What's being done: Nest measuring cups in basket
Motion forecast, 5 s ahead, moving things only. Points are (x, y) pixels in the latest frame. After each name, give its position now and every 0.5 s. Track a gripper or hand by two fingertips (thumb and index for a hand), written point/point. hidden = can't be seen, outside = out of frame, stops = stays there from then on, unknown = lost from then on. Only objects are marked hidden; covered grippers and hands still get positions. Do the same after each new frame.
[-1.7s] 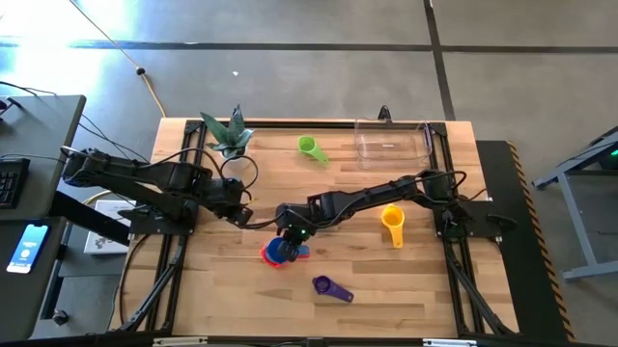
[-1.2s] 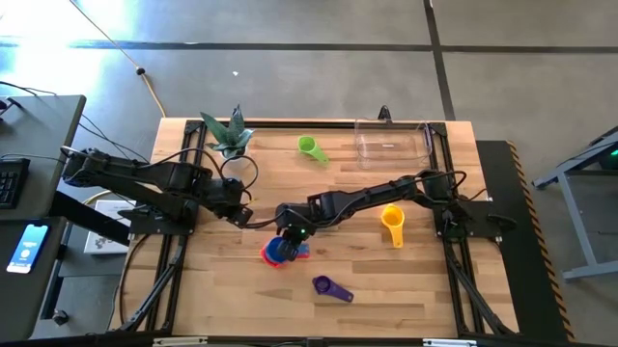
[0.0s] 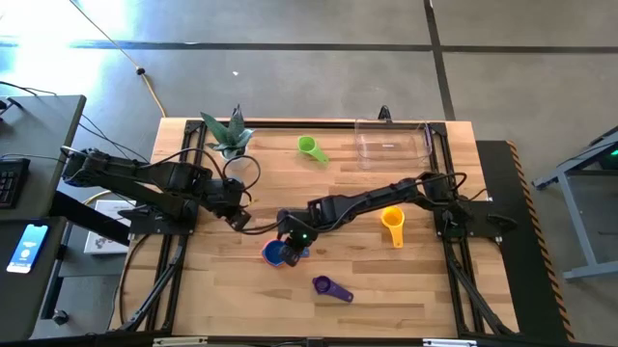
robot's left gripper: (241, 217)/(244, 219) (241, 217)/(243, 220) (241, 217)/(242, 220) (240, 220)/(242, 223) (240, 221)/(241, 224) (240, 220)/(241, 224) (240, 220)/(242, 223) (250, 208)/(253, 210) (256, 198)/(259, 200) stops
robot's right gripper: (287, 250)/(289, 247) (293, 243)/(295, 241) (323, 226)/(326, 225) (366, 214)/(370, 213) (368, 200)/(371, 197) (389, 181)/(392, 179) (398, 190)/(401, 189) (394, 205)/(400, 201) (381, 221)/(387, 217) (381, 224)/(386, 220) (379, 224)/(379, 224)

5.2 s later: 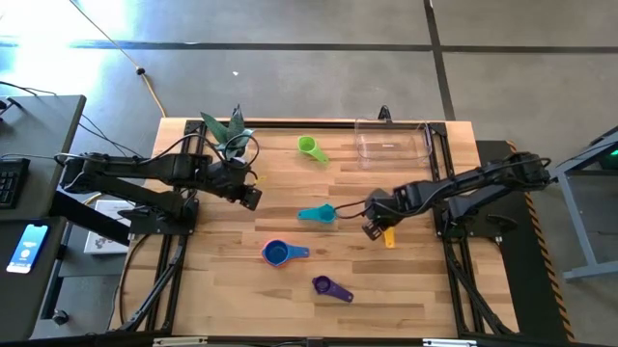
yellow measuring cup: (384, 225) (359, 216) (346, 205) (338, 205) (338, 220) (338, 235) (348, 247) (354, 254) stops
robot's left gripper: (256, 197)/(259, 199) (254, 215)/(256, 217) (246, 236)/(248, 239) (241, 248)/(243, 251) (246, 251)/(250, 253) (254, 252)/(257, 254) (261, 247)/(264, 250) (269, 246)/(272, 248) (277, 247)/(279, 249) (278, 247)/(280, 249) (280, 240)/(283, 242)
robot's right gripper: (375, 223)/(375, 223) (351, 213)/(351, 213) (339, 202)/(339, 202) (327, 192)/(327, 192) (325, 194)/(325, 194) (331, 241)/(331, 241) (341, 254)/(341, 254) (347, 263)/(347, 263) (347, 264)/(347, 263) (348, 268)/(348, 266) (350, 269)/(349, 261)

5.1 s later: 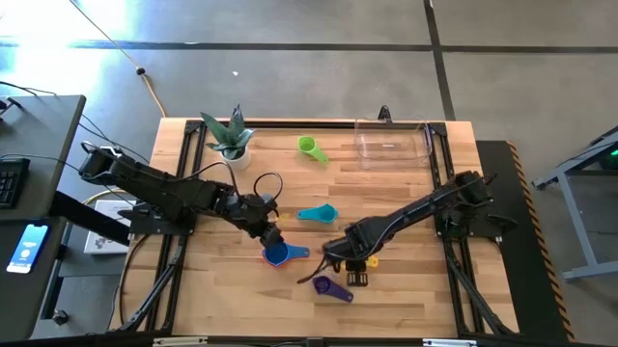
yellow measuring cup: (354, 256) (354, 256) (354, 256) (354, 256) (354, 256) (354, 256) (354, 256) (353, 257) (350, 258) (348, 260) (344, 266)
robot's left gripper: (281, 239)/(283, 241) (296, 222)/(298, 224) (308, 202)/(309, 203) (332, 202)/(333, 204) (339, 223)/(341, 226) (340, 230)/(342, 234) (339, 243)/(341, 247) (338, 244)/(340, 249) (337, 249)/(339, 254) stops
robot's right gripper: (351, 264)/(351, 257) (348, 240)/(351, 233) (361, 207)/(365, 201) (370, 195)/(375, 189) stops

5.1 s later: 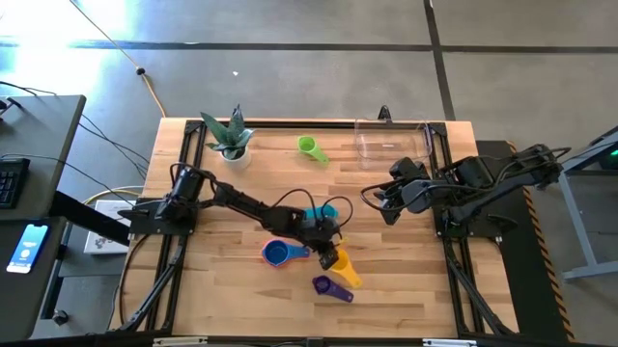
yellow measuring cup: (344, 267) (342, 251) (309, 242) (289, 249) (285, 248) stops
robot's left gripper: (336, 252)/(337, 253) (330, 240)/(331, 241) (294, 231)/(295, 232) (270, 240)/(271, 241) (267, 242)/(269, 242) (266, 243)/(268, 243) (265, 242)/(270, 243) (264, 241)/(271, 244) (303, 260)/(306, 265) (305, 278)/(305, 283) (298, 274)/(299, 278)

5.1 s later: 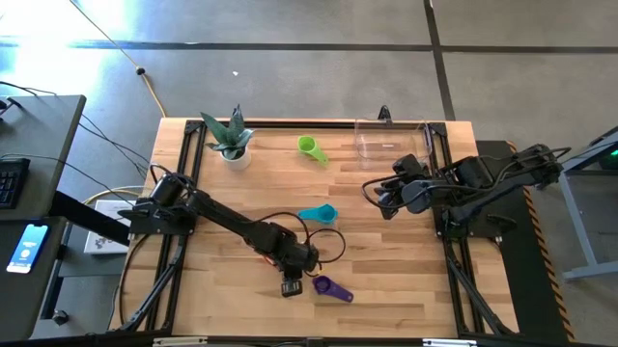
human hand: outside outside outside outside outside outside outside (278, 345)/(277, 338) (273, 345)/(275, 335) (265, 342)/(267, 333) (259, 339)/(263, 330)
robot's left gripper: (298, 273)/(298, 278) (302, 264)/(303, 268) (300, 257)/(300, 261) (301, 208)/(303, 212) (295, 162)/(298, 167) (306, 128)/(309, 137) (311, 128)/(313, 136) (312, 141)/(313, 149) (308, 146)/(308, 154) (305, 146)/(305, 153) (294, 146)/(293, 153)
robot's right gripper: (375, 190)/(381, 185) (375, 190)/(381, 185) (374, 190)/(380, 185) (373, 186)/(379, 181) (373, 177)/(379, 172) (374, 165)/(380, 161) (374, 156)/(381, 153) stops

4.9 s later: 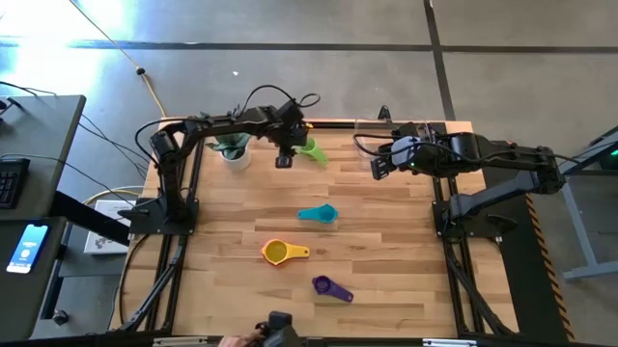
green measuring cup: (312, 149) (312, 149) (312, 149) (312, 149) (311, 150) (305, 149) (298, 147) hidden hidden hidden (295, 244)
human hand: (259, 340)/(262, 332) (261, 336)/(268, 325) (266, 335)/(274, 324) (268, 335)/(277, 324) (269, 338)/(274, 328) outside outside outside outside outside outside
robot's left gripper: (297, 146)/(296, 154) (297, 146)/(293, 153) (303, 146)/(299, 153) (304, 148)/(301, 155) (303, 152)/(300, 159) (301, 156)/(301, 156) (289, 160)/(290, 161) (283, 184)/(283, 184) (282, 213)/(282, 214) (280, 242)/(280, 242) (283, 256)/(283, 256)

